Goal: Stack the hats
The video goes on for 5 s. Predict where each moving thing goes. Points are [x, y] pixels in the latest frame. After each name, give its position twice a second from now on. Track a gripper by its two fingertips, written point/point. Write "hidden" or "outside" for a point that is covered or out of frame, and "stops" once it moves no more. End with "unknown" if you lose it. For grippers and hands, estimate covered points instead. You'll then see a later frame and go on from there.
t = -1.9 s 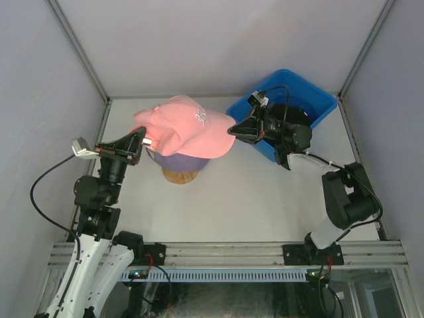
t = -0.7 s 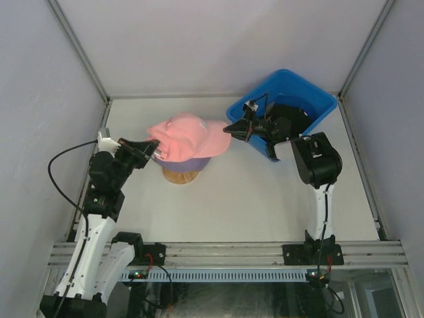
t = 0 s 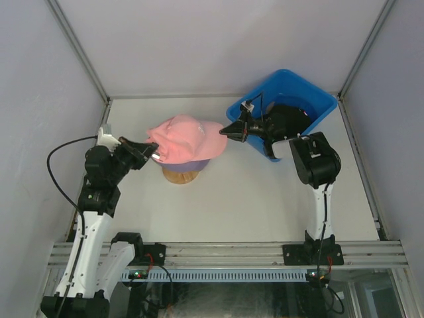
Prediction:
pink cap: [187, 139] [185, 140] [182, 139] [178, 141] [174, 141] [172, 142] [171, 144] stops
purple cap: [180, 150] [180, 149] [178, 148] [176, 148] [173, 149] [171, 150] [170, 151] stops
wooden hat stand: [180, 168] [180, 168] [178, 168] [177, 168] [175, 169] [173, 170] [172, 171] stops
blue plastic bin: [282, 113] [282, 113] [282, 113] [282, 113] [282, 113] [284, 112] [287, 112] [292, 111] [300, 111] [308, 110] [313, 110]
black cap with gold logo: [284, 124] [284, 124] [284, 124] [284, 124] [284, 124] [286, 123] [289, 123] [292, 122] [299, 122] [305, 122] [309, 122]
blue cap: [289, 117] [289, 117] [289, 117] [289, 117] [289, 117] [291, 116] [294, 116] [298, 116] [305, 117] [313, 117] [317, 117]
robot's left gripper: [156, 145]/[156, 145] [156, 147]/[156, 147] [156, 149]/[156, 149] [155, 153]/[155, 153] [151, 153]/[151, 153] [149, 157]/[149, 157] [144, 157]/[145, 157] [141, 160]/[142, 159] stops
robot's right gripper: [221, 132]/[221, 132] [218, 131]/[218, 131] [213, 127]/[213, 127] [211, 130]/[212, 131] [210, 133]/[211, 134] [213, 140]/[214, 140] [226, 145]/[228, 146] [250, 132]/[252, 133] [233, 135]/[236, 137] [215, 134]/[219, 139] [206, 138]/[210, 144]

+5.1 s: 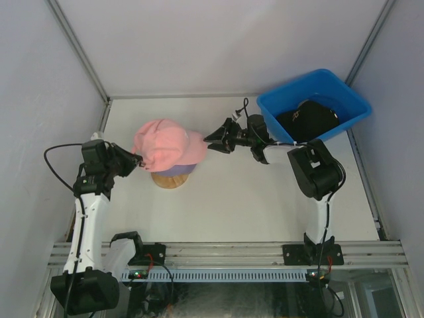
robot's left gripper: [140, 159]/[141, 158] [140, 156]/[141, 156] [138, 153]/[138, 152] [132, 144]/[132, 143] [132, 142]/[132, 142] [137, 152]/[137, 152] [138, 157]/[138, 157] [137, 158]/[137, 158] [137, 158]/[137, 156] stops
robot's right gripper: [204, 140]/[208, 146] [203, 141]/[204, 143] [203, 138]/[204, 139] [207, 138]/[207, 138] [211, 138]/[211, 139] [212, 146]/[212, 146] [209, 150]/[209, 151] [208, 157]/[208, 157] [213, 154]/[214, 155] [209, 140]/[210, 145] [207, 143]/[208, 148]

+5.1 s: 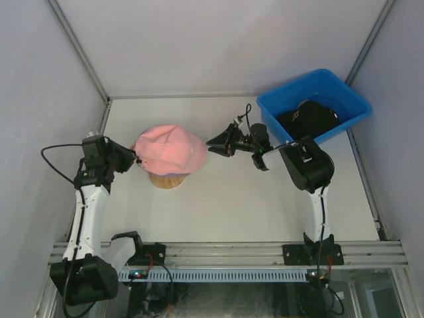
robot's left gripper: [136, 157]/[137, 153] [136, 157]/[138, 154] [137, 157]/[139, 154] [128, 154]/[132, 147] [120, 153]/[123, 146] [126, 145]/[129, 139] [129, 146]/[132, 142] [131, 148]/[133, 145] [133, 149]/[134, 146] [134, 152]/[136, 149] [135, 155]/[136, 153]
robot's right gripper: [207, 143]/[208, 148] [202, 149]/[204, 155] [199, 147]/[199, 151] [198, 146]/[198, 148] [198, 146]/[198, 148] [198, 146]/[198, 147] [198, 147]/[198, 148] [198, 149]/[198, 151] [197, 151]/[197, 152] [195, 153]/[195, 155] [196, 167]/[196, 167]

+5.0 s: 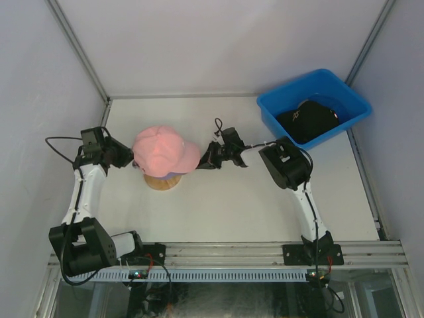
pink cap: [164, 152] [164, 152] [164, 152] [164, 152] [164, 152] [164, 152] [164, 152] [164, 153] [164, 156] [165, 160] [165, 160]
purple cap: [163, 156] [163, 156] [163, 156] [163, 156] [163, 156] [163, 156] [163, 156] [163, 158] [164, 160] [164, 164] [164, 165]
robot's left gripper: [135, 156]/[137, 153] [135, 158]/[137, 154] [131, 161]/[135, 154] [122, 159]/[126, 150] [119, 154]/[121, 145] [125, 155]/[127, 151] [143, 169]/[143, 169] [156, 178]/[156, 178] [154, 178]/[154, 178] [149, 180]/[149, 180] [143, 178]/[144, 178]
robot's right gripper: [196, 167]/[196, 167] [211, 165]/[212, 167] [211, 157]/[214, 159] [212, 154]/[215, 156] [228, 117]/[232, 119] [210, 101]/[215, 103] [177, 117]/[182, 119] [166, 131]/[171, 133] [173, 142]/[177, 144] [178, 148]/[181, 150] [189, 128]/[195, 130]

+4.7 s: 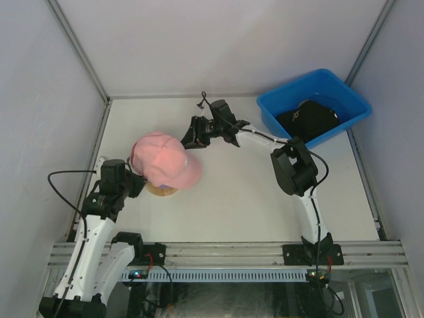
black cap with gold logo: [309, 122] [309, 122] [309, 122] [309, 122] [309, 122] [308, 122] [307, 112] [306, 96] [231, 106] [190, 136] [181, 145]
robot's left gripper: [146, 179]/[146, 179] [141, 178]/[142, 177] [139, 176]/[141, 172] [141, 173]/[144, 169] [143, 171]/[146, 167] [143, 171]/[146, 167] [139, 173]/[143, 168] [135, 171]/[139, 165] [136, 162]/[140, 155] [152, 140]/[151, 133] [155, 138]/[149, 136]
robot's right gripper: [180, 145]/[185, 147] [215, 104]/[224, 108] [298, 90]/[314, 103] [312, 109]/[327, 123] [311, 110]/[324, 123] [315, 116]/[315, 117] [319, 105]/[319, 105] [320, 90]/[320, 90] [255, 86]/[255, 86] [212, 123]/[212, 123] [204, 132]/[204, 131]

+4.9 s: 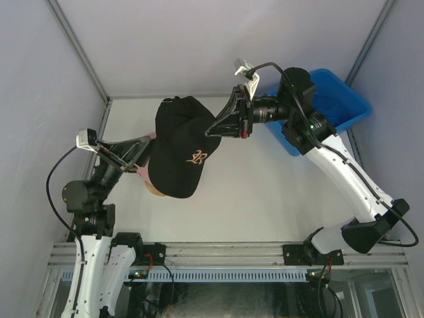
black cap with gold logo: [182, 145] [176, 143] [171, 142] [165, 136] [149, 110] [142, 96] [129, 89] [124, 89] [127, 91] [134, 93] [141, 100]
robot's left gripper: [155, 138]/[149, 135] [156, 145]/[148, 145] [158, 145]/[158, 145] [145, 133]/[145, 133] [133, 108]/[133, 108] [137, 104]/[137, 104] [126, 96]/[126, 96] [117, 101]/[117, 101] [118, 100]/[118, 100] [129, 93]/[129, 93] [139, 100]/[139, 100]
robot's right gripper: [204, 131]/[204, 131] [199, 131]/[199, 130] [182, 128]/[182, 127] [191, 115]/[193, 111] [206, 126]/[207, 133] [181, 130]/[180, 146] [178, 129]/[176, 152] [175, 129]/[171, 148] [166, 119]/[159, 131] [173, 113]/[161, 126] [173, 116]/[158, 126]

